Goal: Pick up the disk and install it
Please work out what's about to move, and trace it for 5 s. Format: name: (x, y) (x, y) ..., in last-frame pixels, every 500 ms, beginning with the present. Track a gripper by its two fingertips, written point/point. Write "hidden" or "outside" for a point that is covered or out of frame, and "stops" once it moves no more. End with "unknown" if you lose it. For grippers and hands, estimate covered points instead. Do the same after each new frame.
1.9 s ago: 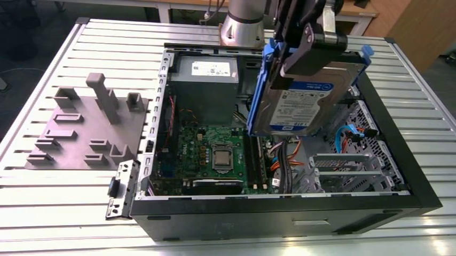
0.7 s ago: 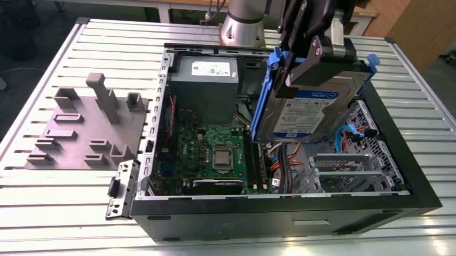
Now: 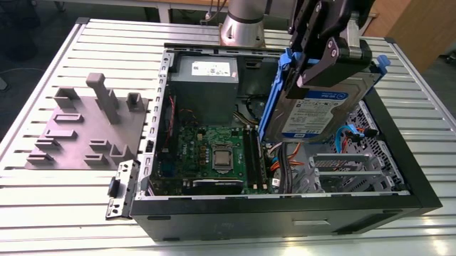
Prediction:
hard drive in blue caddy: (319, 101) (319, 101) (320, 102) (322, 105) (327, 108) (333, 112) (341, 115) (352, 118) (363, 121) (369, 123) (374, 126)
gripper: (290, 77)/(294, 93) (290, 77)/(294, 93) (290, 77)/(294, 93) (291, 80)/(295, 96) (297, 85)/(301, 102) (303, 89)/(308, 105) (312, 92)/(318, 109) (324, 96)/(330, 113) (336, 98)/(342, 115) (345, 101)/(351, 118) (352, 104)/(359, 120)

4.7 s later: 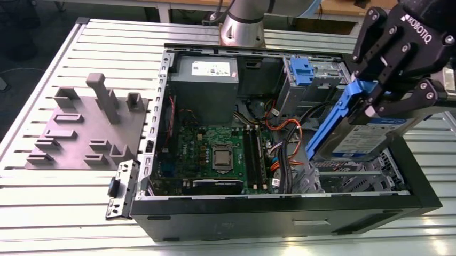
hard drive in blue caddy: (372, 124) (375, 127) (377, 129) (376, 131) (376, 133) (375, 134) (374, 137) (373, 138) (372, 139) (359, 153) (345, 167)
gripper: (348, 102)/(355, 119) (354, 105)/(361, 122) (356, 107)/(364, 124) (358, 108)/(366, 125) (358, 110)/(366, 127) (357, 113)/(364, 129) (355, 115)/(362, 132) (353, 117)/(360, 134) (353, 118)/(360, 134) (353, 118)/(360, 135) (352, 114)/(362, 139)

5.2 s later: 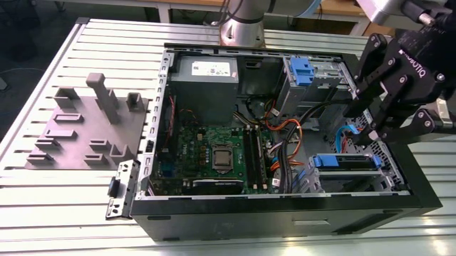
gripper: (351, 115)/(361, 140) (349, 122)/(357, 142) (350, 132)/(354, 140) (350, 136)/(352, 141) (349, 138)/(351, 143) (347, 144)/(347, 144) (344, 147)/(344, 147) stops

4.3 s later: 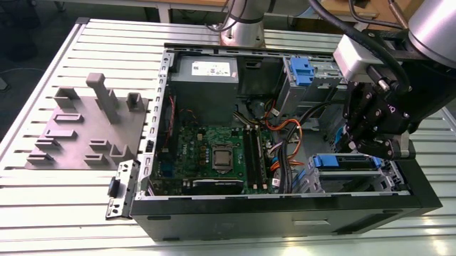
gripper: (343, 148)/(343, 148) (344, 148)/(344, 148) (350, 148)/(350, 149) (355, 148)/(355, 149) (356, 148)/(357, 149) (357, 148)/(357, 148) (359, 146)/(359, 147) (365, 146)/(365, 146) (374, 144)/(374, 145) (381, 143)/(381, 143) (383, 141)/(383, 142)

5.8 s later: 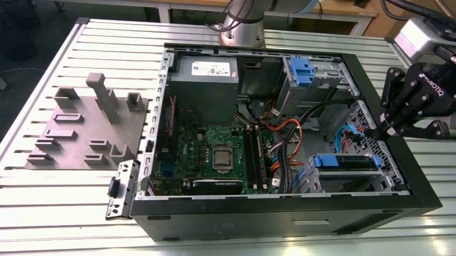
gripper: (379, 136)/(379, 137) (374, 130)/(374, 130) (371, 126)/(371, 126) (369, 126)/(369, 126) (369, 126)/(369, 126) (368, 125)/(370, 128) (367, 124)/(371, 130) (368, 125)/(372, 132) (366, 124)/(371, 134) (365, 126)/(370, 135) (366, 129)/(368, 132)

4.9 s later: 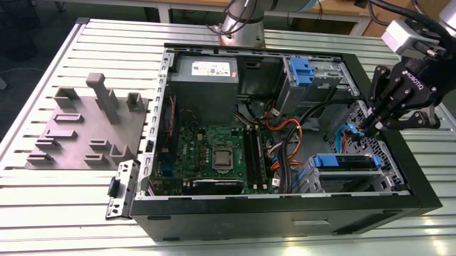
black power cable connector: (370, 133) (369, 135) (368, 137) (367, 139) (366, 141) (366, 142) (366, 145) (365, 147) (365, 149) stops
gripper: (366, 129)/(368, 132) (363, 129)/(365, 132) (361, 130)/(363, 133) (362, 134)/(364, 137) (363, 137)/(365, 141) (363, 139)/(365, 142) (363, 141)/(365, 144) (363, 144)/(365, 147) (363, 147)/(365, 150) stops

